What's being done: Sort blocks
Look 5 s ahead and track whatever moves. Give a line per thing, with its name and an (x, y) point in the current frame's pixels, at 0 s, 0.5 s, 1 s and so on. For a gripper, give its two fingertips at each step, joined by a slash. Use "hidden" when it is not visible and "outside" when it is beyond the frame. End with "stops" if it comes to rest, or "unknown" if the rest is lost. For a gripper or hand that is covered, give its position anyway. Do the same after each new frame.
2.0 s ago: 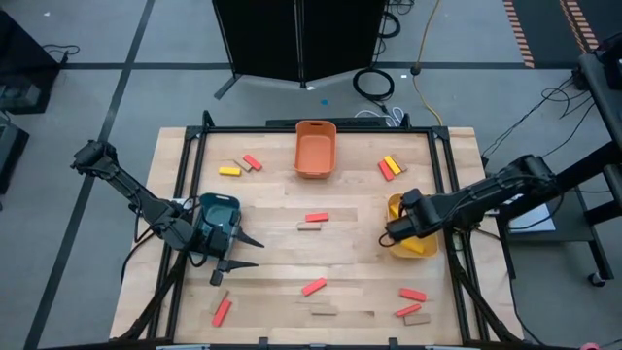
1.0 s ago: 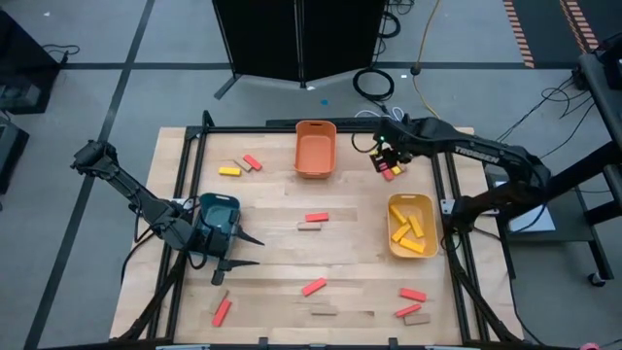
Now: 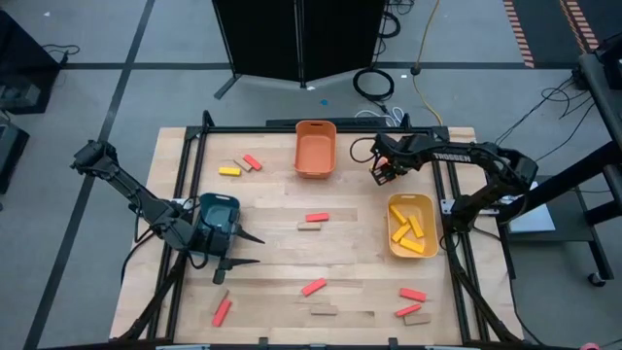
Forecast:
robot's right gripper: (390, 172)/(399, 167) (389, 171)/(398, 167) (390, 173)/(398, 169) (385, 176)/(393, 173) (386, 175)/(393, 172) (389, 171)/(397, 167) (391, 173)/(398, 170) (391, 173)/(395, 171) (378, 167)/(383, 165) (385, 207)/(390, 204) (406, 233)/(412, 230)

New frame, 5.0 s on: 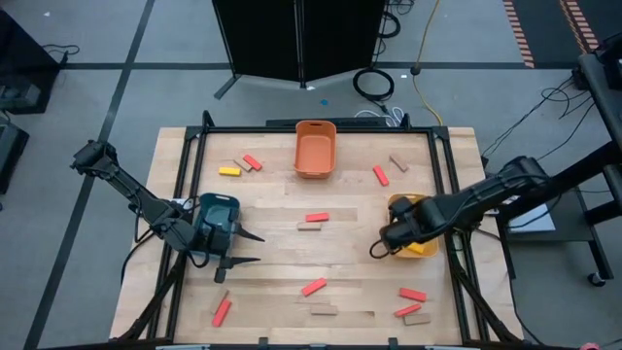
robot's left gripper: (264, 242)/(260, 260) (264, 243)/(260, 260) (264, 243)/(260, 260) (264, 242)/(260, 260) (262, 214)/(265, 228) (232, 167)/(239, 177) (233, 170)/(236, 181) (233, 168)/(236, 179) stops
robot's right gripper: (406, 233)/(412, 230) (410, 231)/(416, 227) (412, 232)/(424, 225) (374, 225)/(383, 215) (335, 240)/(337, 225) (323, 223)/(320, 211) (325, 212)/(323, 199) stops

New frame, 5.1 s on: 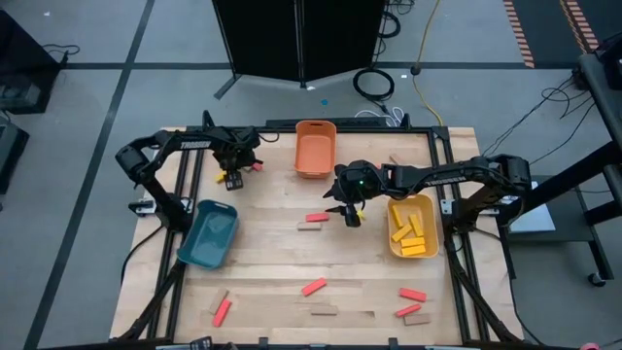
yellow block: (224, 175) (227, 174) (261, 179) (276, 182) (289, 185) (304, 188) (310, 190) (310, 187) (326, 181) hidden hidden
robot's left gripper: (229, 168)/(231, 179) (230, 171)/(232, 176) (269, 173)/(269, 177) (274, 172)/(274, 178) (281, 176)/(281, 182) (305, 183)/(304, 190) (309, 184)/(309, 191) (311, 184)/(310, 194) (307, 175)/(306, 191) (299, 171)/(300, 186) (300, 167)/(301, 183)
robot's right gripper: (325, 210)/(323, 197) (325, 210)/(323, 197) (325, 210)/(323, 198) (305, 194)/(305, 181) (303, 198)/(305, 177) (303, 200)/(307, 176) (304, 200)/(308, 181) (305, 192)/(308, 183) (317, 185)/(319, 178) (381, 223)/(385, 219) (408, 218)/(415, 215)

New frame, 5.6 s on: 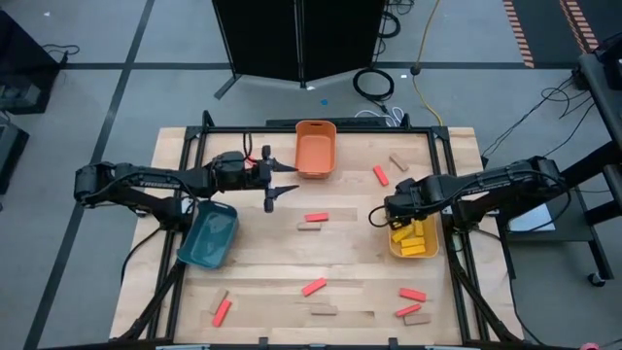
robot's left gripper: (298, 170)/(299, 185) (295, 164)/(296, 179) (275, 137)/(279, 150) (279, 144)/(284, 157) (279, 152)/(280, 166) (264, 130)/(265, 143) (265, 133)/(265, 147) (265, 133)/(265, 147) (263, 130)/(264, 143) (244, 124)/(246, 138) (247, 126)/(250, 139)
robot's right gripper: (404, 216)/(416, 211) (367, 211)/(373, 201) (376, 178)/(385, 172) (375, 174)/(385, 168) (373, 178)/(382, 172) (376, 179)/(385, 173) (379, 178)/(388, 173) (378, 183)/(387, 177) (381, 180)/(385, 177) (370, 169)/(371, 168) (363, 158)/(366, 156)

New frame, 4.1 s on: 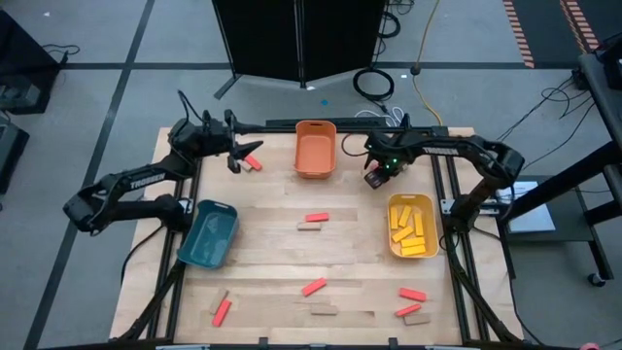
red block: (376, 170) hidden hidden hidden hidden (365, 167) stops
robot's left gripper: (261, 128)/(262, 142) (244, 125)/(247, 138) stops
robot's right gripper: (381, 178)/(384, 176) (366, 166)/(366, 166) (361, 162)/(365, 159) (355, 173)/(363, 167) (359, 168)/(364, 165) (359, 160)/(365, 156) (357, 170)/(368, 163) (358, 174)/(368, 167) (364, 167)/(368, 165) (362, 153)/(362, 152) (359, 163)/(369, 158)

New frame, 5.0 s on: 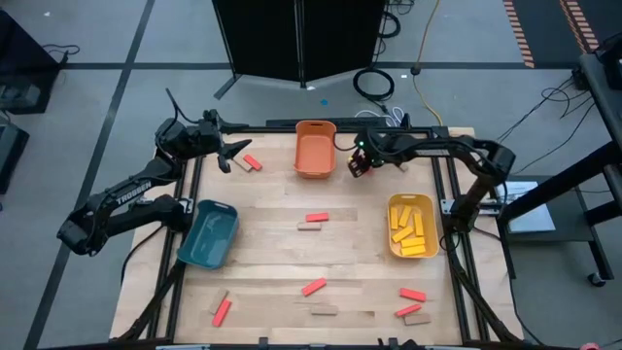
red block: (365, 166) (364, 163) (363, 162) (356, 152) (343, 150) (328, 156) (312, 161) stops
robot's right gripper: (359, 163)/(369, 158) (360, 167)/(370, 161) (365, 167)/(369, 165) (363, 162)/(368, 159) (319, 146)/(324, 142) (313, 148)/(320, 141) (312, 209)/(315, 199) (321, 223)/(320, 212) stops

